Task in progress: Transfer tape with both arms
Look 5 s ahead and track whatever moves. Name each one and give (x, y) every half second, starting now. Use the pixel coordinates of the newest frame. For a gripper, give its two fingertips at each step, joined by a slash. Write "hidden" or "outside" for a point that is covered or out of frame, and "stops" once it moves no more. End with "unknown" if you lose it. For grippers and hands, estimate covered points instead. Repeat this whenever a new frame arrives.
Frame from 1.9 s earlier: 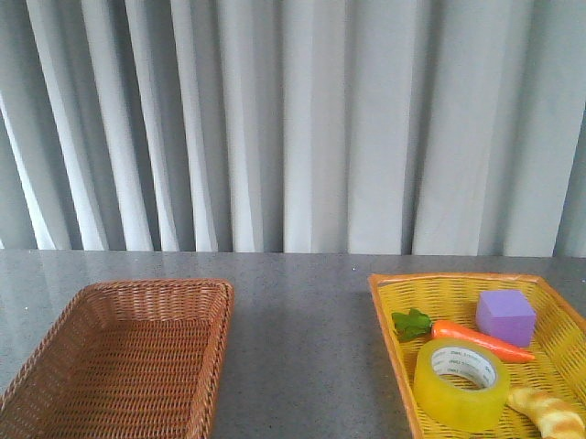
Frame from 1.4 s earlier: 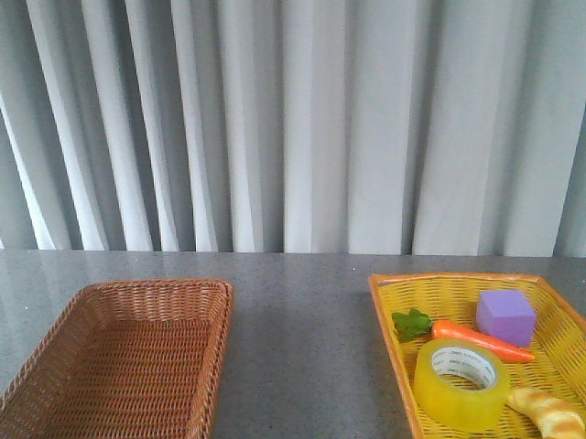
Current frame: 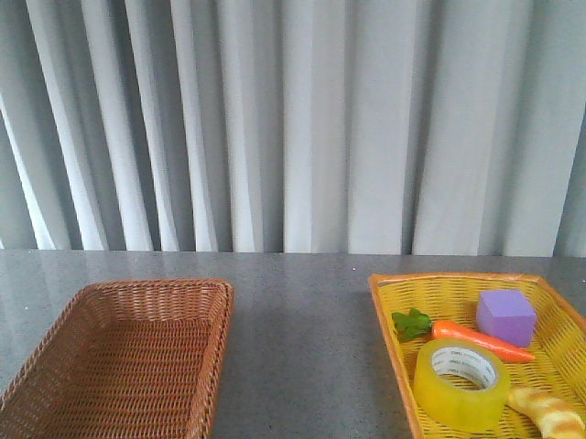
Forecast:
yellow tape roll: (461, 384) (461, 384) (461, 384) (461, 384) (461, 384) (461, 384) (461, 384) (462, 383) (464, 346) (402, 305) (299, 372)
robot's right gripper: outside outside outside outside outside (529, 370)/(580, 372) (474, 362)/(512, 360) (481, 375)/(500, 373) (491, 358)/(505, 356) (416, 286)/(429, 283) (319, 349)/(330, 340)

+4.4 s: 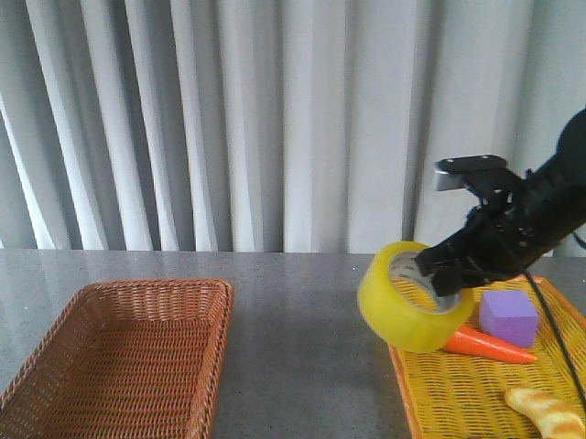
yellow tape roll: (416, 296) (307, 365) (306, 390) (309, 400) stops
robot's left gripper: outside outside outside outside outside outside outside (85, 280)/(127, 311) (242, 313)/(270, 346) (283, 341)/(307, 369) (288, 364)/(309, 388)
robot's right gripper: (441, 287)/(454, 284) (317, 341)/(328, 332) (320, 375)/(336, 360) (327, 312)/(360, 291) (490, 348)/(532, 341) outside outside stops

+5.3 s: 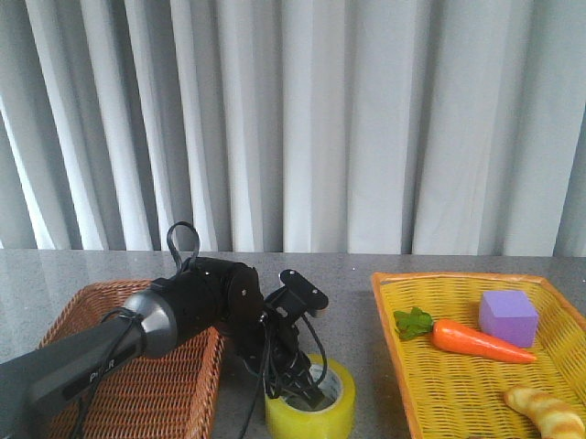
yellow tape roll: (309, 400) (307, 388) (237, 315) (173, 290) (142, 344) (143, 382) stops
robot's left gripper: (291, 376)/(303, 389) (289, 358)/(299, 367) (236, 275)/(247, 283) (138, 249)/(150, 255) (120, 338)/(132, 342) (114, 360)/(134, 368) (60, 288)/(97, 303) outside outside outside outside

